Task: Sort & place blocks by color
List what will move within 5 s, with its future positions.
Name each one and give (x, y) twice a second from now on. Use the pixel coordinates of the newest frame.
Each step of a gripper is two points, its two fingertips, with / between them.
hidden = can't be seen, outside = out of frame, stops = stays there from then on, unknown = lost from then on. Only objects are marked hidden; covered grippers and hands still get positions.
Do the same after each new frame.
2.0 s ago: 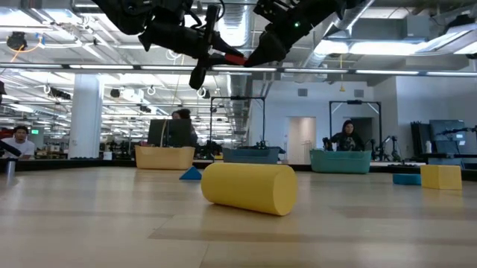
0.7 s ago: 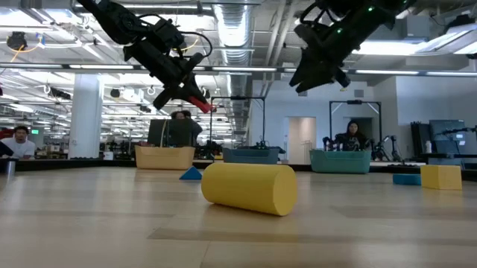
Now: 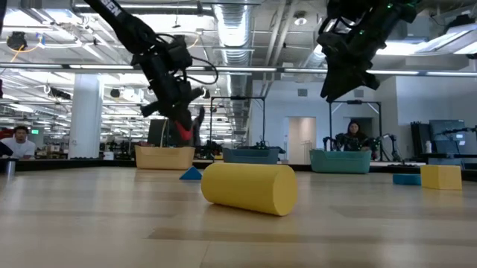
red flat block: (183, 130) (177, 138) (171, 146) (169, 150) stops
robot's left gripper: (183, 131)/(185, 131) (168, 144)/(175, 144) (191, 108)/(198, 105) (203, 72)/(206, 69) (209, 78)/(212, 74) (211, 31)/(211, 30) (210, 2)/(210, 2) outside outside (221, 0)/outside outside
robot's right gripper: (321, 97)/(327, 102) (326, 100)/(333, 104) (332, 103)/(341, 107) (301, 91)/(309, 98) (258, 79)/(266, 88) (251, 55)/(258, 65) (309, 48)/(312, 62) (313, 36)/(314, 45) (317, 57)/(319, 67) (284, 38)/(286, 54) (273, 30)/(275, 47)

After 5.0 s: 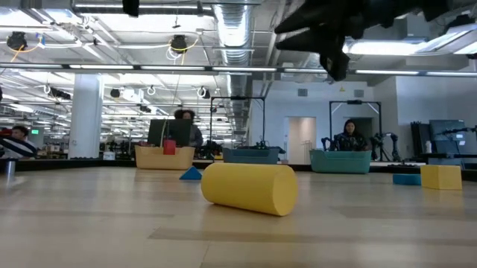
red cube: hidden hidden hidden hidden hidden hidden hidden hidden hidden (118, 67) (144, 88)
robot's left gripper: outside outside (146, 14)/(146, 6) (119, 39)/(118, 32) (76, 76)/(70, 66) outside outside outside outside (140, 62)/(140, 52) (167, 83)/(173, 76)
robot's right gripper: (273, 30)/(275, 47) (256, 7)/(257, 23) (254, 43)/(258, 56) (265, 51)/(271, 62) (183, 60)/(190, 72) (91, 51)/(114, 78) (137, 57)/(156, 78) (159, 62)/(178, 83) (245, 45)/(257, 57) (287, 42)/(297, 68) (289, 65)/(297, 79)

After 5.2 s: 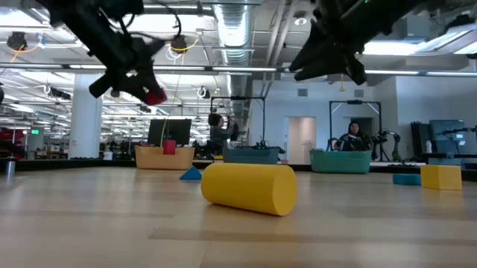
red cube: (155, 96) (162, 130) hidden hidden hidden hidden hidden hidden hidden hidden hidden
robot's left gripper: (153, 104)/(160, 100) (160, 137)/(167, 134) (165, 138)/(175, 137) (173, 133)/(186, 130) (227, 95)/(237, 87) (220, 62)/(228, 53) (213, 71)/(221, 64) (210, 72)/(219, 68) (207, 77)/(216, 72) (217, 68)/(224, 60) (220, 56)/(228, 49)
robot's right gripper: (289, 71)/(295, 80) (306, 92)/(312, 98) (336, 88)/(342, 93) (362, 78)/(367, 84) (358, 88)/(362, 96) (349, 81)/(352, 90) (337, 81)/(340, 90) (366, 117)/(371, 125) (397, 115)/(400, 133) (461, 162)/(451, 170) (397, 129)/(387, 130)

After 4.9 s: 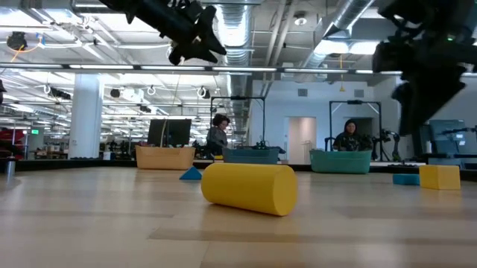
blue flat oblong block: (412, 179) (412, 179) (413, 180) (413, 180) (407, 180) (389, 179) (387, 176) (360, 149) (326, 116) (308, 99) (299, 93)
robot's left gripper: (218, 60)/(226, 54) (218, 62)/(225, 57) (214, 65)/(221, 61) (210, 68)/(217, 65) (209, 68)/(216, 67) (207, 70)/(214, 68) (205, 81)/(211, 80) (223, 82)/(230, 77) (240, 79)/(247, 68) (282, 88)/(288, 73) (282, 89)/(287, 79)
robot's right gripper: (410, 132)/(401, 136) (410, 159)/(393, 154) (408, 167)/(394, 161) (420, 176)/(409, 171) (382, 170)/(375, 168) (362, 148)/(355, 149) (394, 189)/(379, 186) (367, 175)/(364, 175) (305, 99)/(306, 101) (296, 96)/(297, 95) (286, 87)/(287, 86)

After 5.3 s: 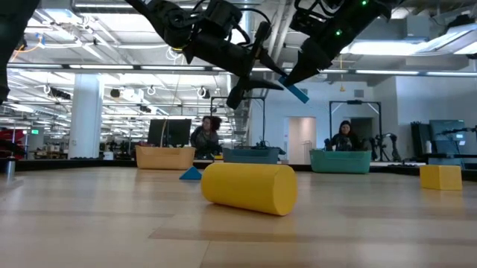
blue flat oblong block: (294, 89) (282, 97) (269, 110) (254, 127) (238, 144) hidden hidden hidden hidden hidden hidden
robot's left gripper: (283, 88)/(288, 79) (284, 87)/(285, 84) (243, 123)/(245, 121) (235, 144)/(237, 143) (234, 130)/(241, 125) (242, 79)/(245, 74) (240, 39)/(241, 37) outside (245, 1)/(245, 1) (244, 35)/(244, 35) (205, 51)/(205, 51)
robot's right gripper: (284, 85)/(286, 84) (284, 84)/(286, 83) (292, 83)/(300, 87) (298, 88)/(307, 92) (270, 48)/(271, 58) (290, 80)/(290, 84) (275, 57)/(275, 61) (317, 133)/(318, 134) (318, 127)/(318, 127) (303, 114)/(303, 115) (280, 117)/(280, 121)

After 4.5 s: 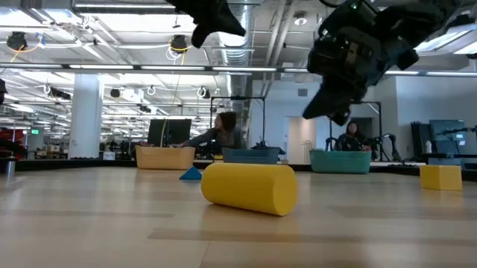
blue triangular block: (192, 174) (192, 174) (192, 174) (192, 174) (192, 174) (192, 174) (192, 174) (188, 155) (210, 143) (233, 130) (250, 121)
robot's left gripper: (244, 35)/(244, 35) (205, 51)/(205, 51) (161, 85)/(161, 85) (154, 83)/(149, 74) (174, 101)/(173, 97) (192, 154)/(191, 154) (204, 183)/(204, 185) (197, 161)/(199, 161) (230, 99)/(234, 98) (251, 111)/(256, 109) (250, 127)/(256, 126)
robot's right gripper: (303, 114)/(303, 115) (280, 117)/(280, 121) (232, 113)/(234, 117) (191, 73)/(195, 77) (202, 51)/(204, 54) (266, 40)/(268, 42) (325, 39)/(326, 39) (370, 40)/(370, 40) (379, 75)/(379, 75) (353, 81)/(354, 82) (338, 88)/(338, 88)

